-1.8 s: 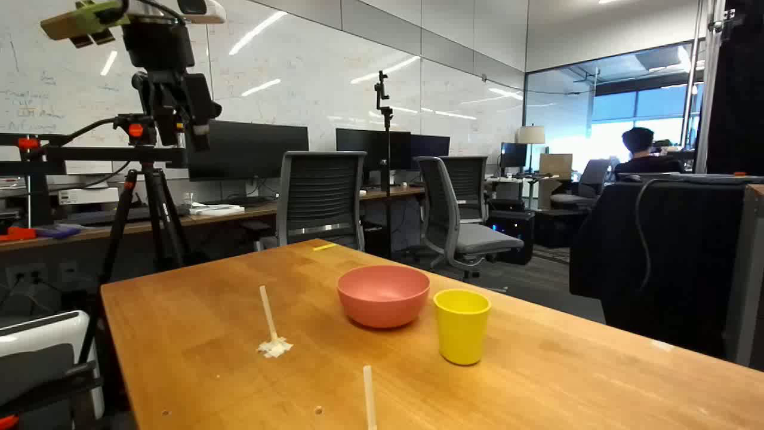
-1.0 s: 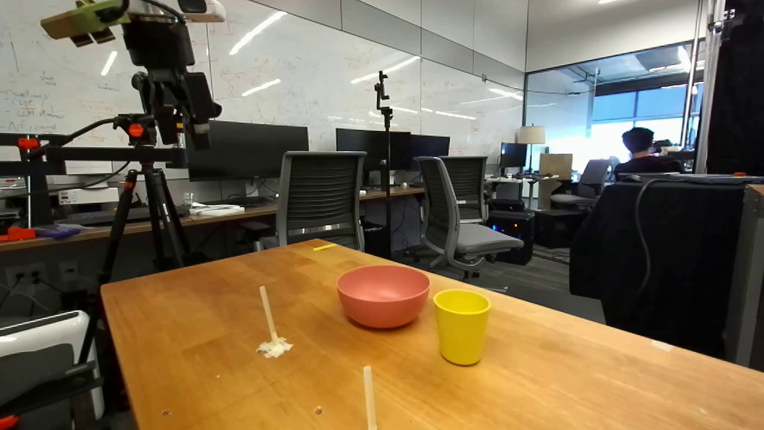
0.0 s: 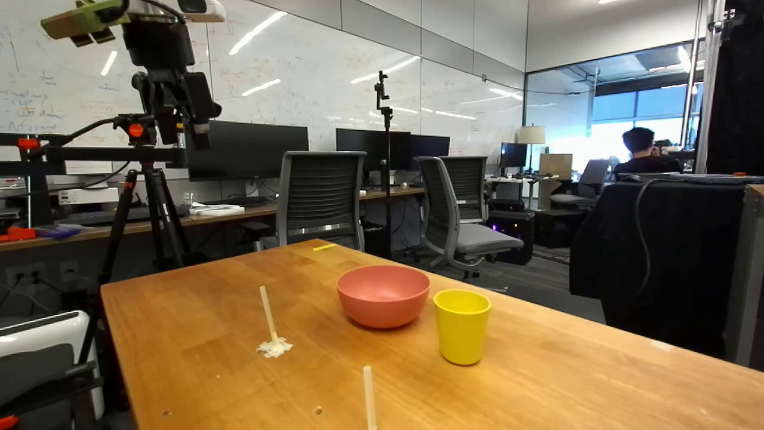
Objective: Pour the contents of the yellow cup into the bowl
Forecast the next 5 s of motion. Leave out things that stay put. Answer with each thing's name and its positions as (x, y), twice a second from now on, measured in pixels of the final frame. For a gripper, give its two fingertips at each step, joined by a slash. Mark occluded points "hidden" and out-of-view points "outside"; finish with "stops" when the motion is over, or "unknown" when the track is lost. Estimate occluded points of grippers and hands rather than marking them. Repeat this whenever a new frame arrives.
gripper: (203, 149)/(173, 144) (203, 149)/(173, 144) (210, 148)/(179, 145) (263, 122)/(234, 122) (328, 113)/(299, 113) (389, 118)/(358, 116) (422, 150)/(389, 140) (450, 185)/(416, 167) (481, 219)/(444, 196) (479, 257)/(445, 229) (489, 272)/(453, 243)

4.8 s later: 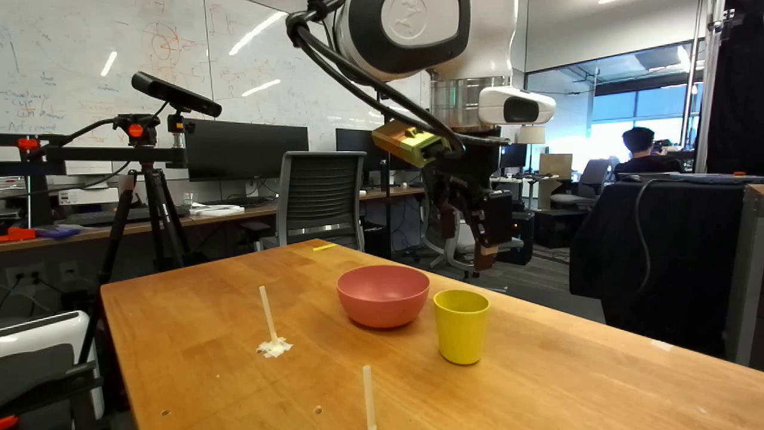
gripper: (483, 268)/(448, 240) (497, 281)/(461, 251) (497, 309)/(460, 277) (497, 326)/(459, 292) (504, 329)/(465, 294) (510, 344)/(470, 305) (504, 355)/(473, 322) (482, 347)/(474, 339) (475, 345)/(467, 336) (479, 356)/(451, 324) (480, 348)/(445, 310)

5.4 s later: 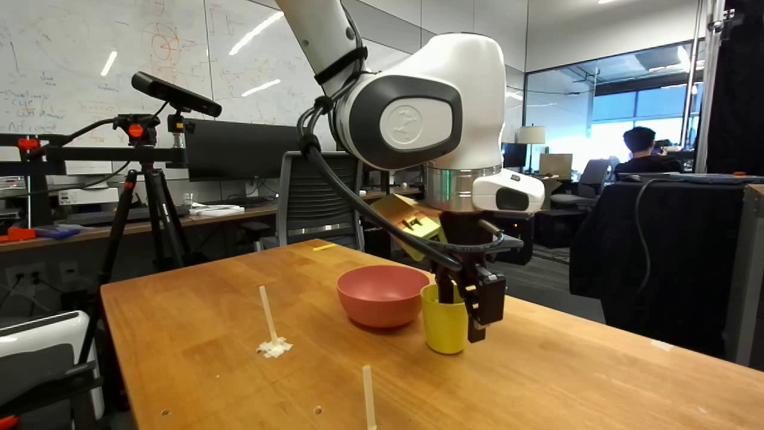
yellow cup: (446, 317) (445, 318) (442, 317) (436, 301) (427, 289) (418, 250) (446, 215) (444, 224) (419, 233) (419, 231) (414, 231)
gripper: (477, 339)/(446, 306) (463, 334)/(453, 322) (455, 325)/(453, 322) (452, 308)/(450, 306) (445, 288)/(442, 287) (433, 245)/(431, 244) (460, 197)/(458, 198) (457, 209)/(455, 210) (421, 217)/(420, 219) (425, 211)/(424, 213) (413, 212)/(413, 214)

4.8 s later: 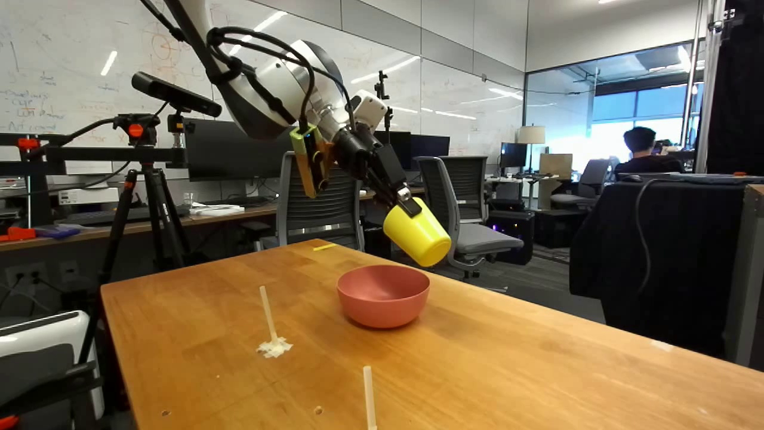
yellow cup: (417, 232) (410, 229) (417, 223) (419, 219) (421, 233) (419, 231) (416, 220) (413, 210) (408, 201) (403, 191) (399, 178)
small yellow and white pieces: hidden hidden hidden hidden (398, 288) (386, 298) stops
gripper: (419, 212)/(419, 214) (409, 209)/(409, 211) (415, 202)/(415, 205) (416, 196)/(416, 199) (418, 210)/(418, 213) (414, 207)/(415, 210) (410, 195)/(411, 199) (405, 185)/(406, 188) (401, 177)/(402, 181) (391, 167)/(393, 171) (386, 156)/(388, 160)

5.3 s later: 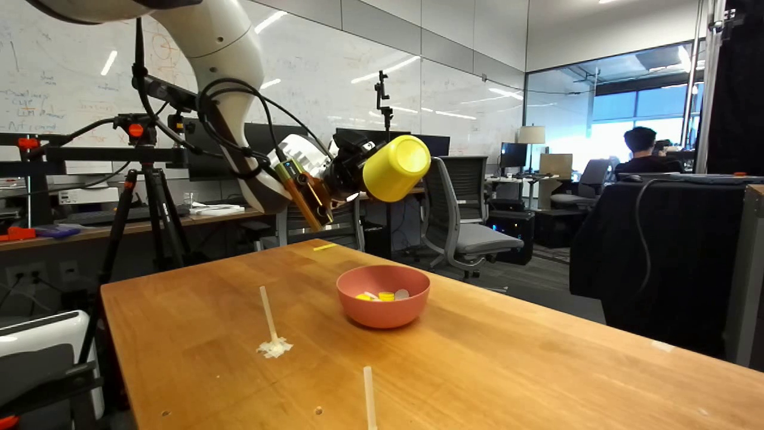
yellow cup: (396, 168) (396, 168) (406, 190) (416, 214) (425, 236) (428, 254) (430, 272) (431, 286) (431, 293) (427, 301) (430, 310)
gripper: (383, 146)/(385, 149) (383, 144)/(385, 147) (402, 177)/(403, 181) (419, 203)/(420, 207) (431, 210)/(430, 213) (447, 218)/(446, 221) (451, 258)/(449, 258) (446, 278)/(443, 278) (449, 292)/(447, 291) (435, 303)/(433, 301) (436, 321)/(434, 318)

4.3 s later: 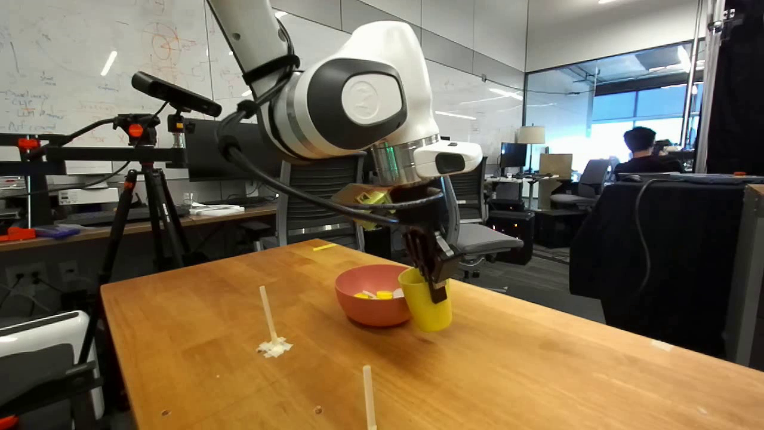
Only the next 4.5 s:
yellow cup: (426, 299) (429, 307) (433, 316) (436, 324) stops
gripper: (440, 299)/(438, 298) (435, 313)/(433, 311) (439, 330)/(437, 327) (446, 341)/(436, 327) (452, 344)/(427, 314) (451, 296)/(426, 272) (422, 260)/(394, 238) (371, 251)/(343, 235) (354, 253)/(325, 237) (354, 253)/(325, 238)

